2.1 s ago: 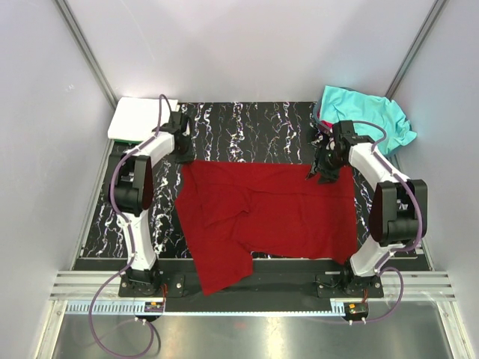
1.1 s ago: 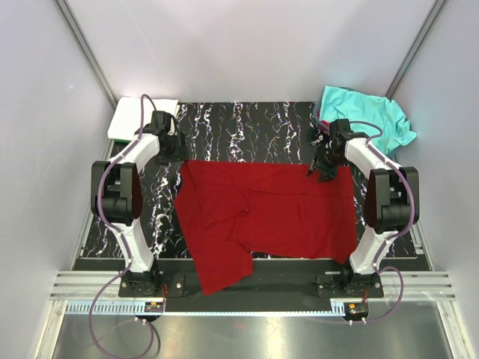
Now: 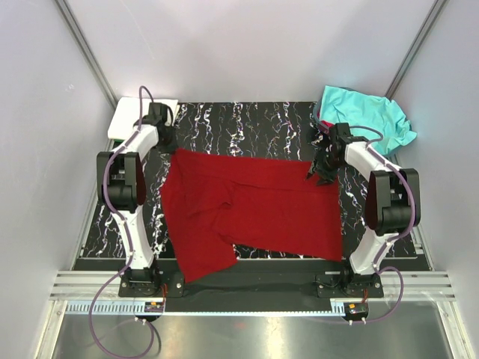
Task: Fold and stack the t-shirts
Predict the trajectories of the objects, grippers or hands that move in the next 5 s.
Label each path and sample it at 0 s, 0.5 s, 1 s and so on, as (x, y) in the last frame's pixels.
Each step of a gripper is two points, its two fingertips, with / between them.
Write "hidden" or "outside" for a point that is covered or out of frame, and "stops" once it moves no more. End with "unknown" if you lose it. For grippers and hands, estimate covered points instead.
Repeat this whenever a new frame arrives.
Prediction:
dark red t-shirt: (246, 209) (244, 205) (244, 205) (244, 205) (243, 204) (241, 196) (241, 191) stops
left gripper: (176, 151)/(170, 153) (177, 161)/(158, 166) (185, 200)/(165, 206) (196, 171)/(175, 177) (201, 150)/(182, 156) (199, 143)/(181, 151) (198, 152)/(180, 160) (176, 198)/(162, 207) (175, 217)/(163, 227) (175, 227)/(164, 239) (173, 224)/(165, 235)
right gripper: (307, 178)/(318, 184) (309, 189)/(321, 195) (296, 209)/(311, 213) (295, 185)/(312, 190) (291, 158)/(310, 162) (286, 148)/(305, 151) (291, 147)/(310, 151) (314, 191)/(331, 200) (316, 200)/(331, 212) (321, 207)/(333, 220) (329, 215)/(339, 226)

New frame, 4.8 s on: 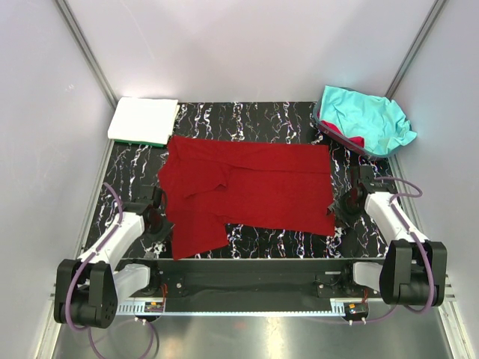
dark red t-shirt: (240, 189) (240, 189) (240, 189) (240, 189) (240, 189) (241, 188) (243, 185) (246, 176) (246, 169) stops
left gripper: (174, 226)/(165, 237) (173, 220)/(165, 230) (174, 218)/(167, 226) (174, 217)/(167, 224) (173, 215)/(168, 221) (172, 209)/(169, 215) (174, 191)/(170, 196) (179, 161)/(175, 167) (176, 143)/(172, 148) (177, 141)/(174, 147) (179, 139)/(175, 144)
right gripper: (327, 212)/(338, 223) (332, 221)/(340, 232) (331, 218)/(338, 230) (332, 218)/(338, 229) (333, 218)/(338, 227) (334, 216)/(338, 222) (334, 209)/(337, 213) (332, 190)/(335, 194) (332, 171)/(335, 175) (332, 162)/(335, 166) (332, 162)/(335, 165)

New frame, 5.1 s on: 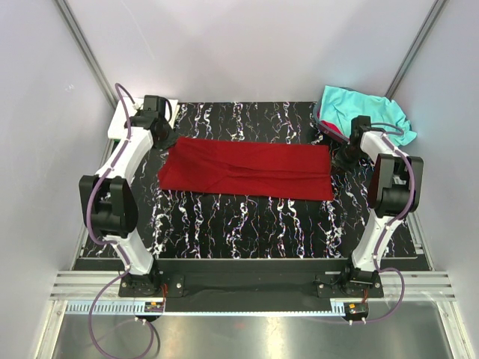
left gripper: (179, 138)/(175, 143) (180, 138)/(177, 143) (176, 136)/(172, 141) (178, 135)/(168, 144) (179, 155)/(165, 163) (179, 166)/(168, 173) (180, 173)/(169, 179) (180, 174)/(170, 179) (179, 177)/(170, 182) (174, 177)/(166, 182) (172, 177)/(165, 181)
right gripper: (332, 162)/(335, 165) (332, 161)/(335, 165) (332, 159)/(335, 164) (331, 157)/(339, 165) (290, 157)/(303, 162) (254, 170)/(265, 174) (232, 179)/(239, 181) (237, 165)/(243, 167) (241, 161)/(247, 163) (268, 168)/(275, 169) (289, 178)/(296, 178)

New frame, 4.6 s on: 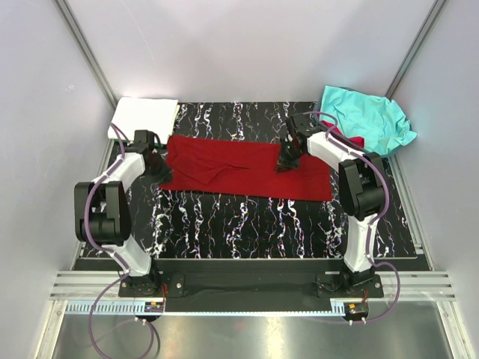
dark red t-shirt: (246, 168) (245, 169) (246, 176) (249, 183) (255, 184) (257, 184) (250, 184) (244, 185) (241, 185) (246, 185) (251, 186)
left gripper: (172, 177)/(165, 182) (171, 177)/(165, 181) (173, 173)/(160, 179) (191, 154)/(168, 162) (214, 149)/(187, 161) (225, 146)/(197, 160) (227, 133)/(201, 142) (230, 120)/(205, 123) (234, 132)/(209, 133) (248, 148)/(224, 149) (251, 141)/(228, 144)
right gripper: (276, 171)/(283, 171) (294, 180)/(301, 180) (297, 200)/(306, 201) (289, 198)/(310, 205) (271, 190)/(295, 188) (260, 193)/(283, 186) (259, 191)/(283, 188) (258, 189)/(284, 190) (265, 193)/(290, 195) (273, 198)/(297, 199) (277, 194)/(301, 196)

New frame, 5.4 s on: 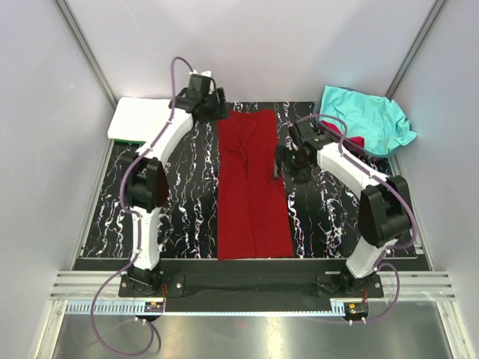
left gripper: (226, 116)/(206, 122) (229, 138)/(215, 144) (230, 143)/(221, 148) (229, 144)/(224, 147) (235, 140)/(231, 143) (250, 137)/(245, 140) (270, 143)/(260, 146) (245, 121)/(229, 126) (242, 124)/(226, 131) (244, 126)/(228, 133) (244, 128)/(228, 135)
right gripper: (275, 178)/(296, 181) (279, 177)/(295, 180) (283, 177)/(295, 179) (286, 179)/(296, 181) (288, 182)/(297, 184) (289, 184)/(299, 186) (289, 181)/(299, 184) (276, 147)/(289, 154) (276, 127)/(287, 134) (273, 130)/(284, 136) (273, 130)/(284, 137)

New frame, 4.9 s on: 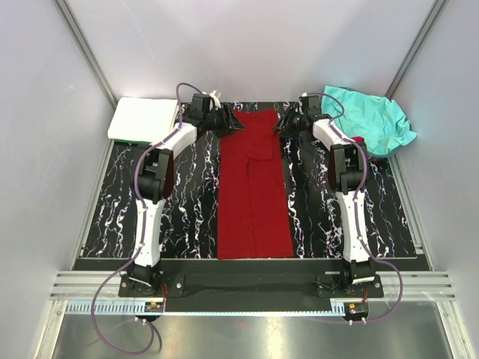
left gripper: (244, 128)/(228, 135) (244, 128)/(228, 135) (244, 128)/(228, 135) (242, 129)/(226, 135) (241, 128)/(226, 135) (239, 128)/(225, 134) (236, 128)/(224, 133) (234, 129)/(224, 134) (231, 124)/(222, 132) (227, 142)/(217, 150) (221, 193)/(208, 198)
right gripper: (273, 130)/(284, 137) (273, 129)/(284, 136) (274, 126)/(284, 133) (272, 125)/(284, 133) (272, 130)/(283, 137) (271, 129)/(282, 135) (273, 126)/(283, 131) (274, 124)/(283, 130) (277, 118)/(285, 125) (279, 138)/(289, 145) (281, 198)/(294, 203)

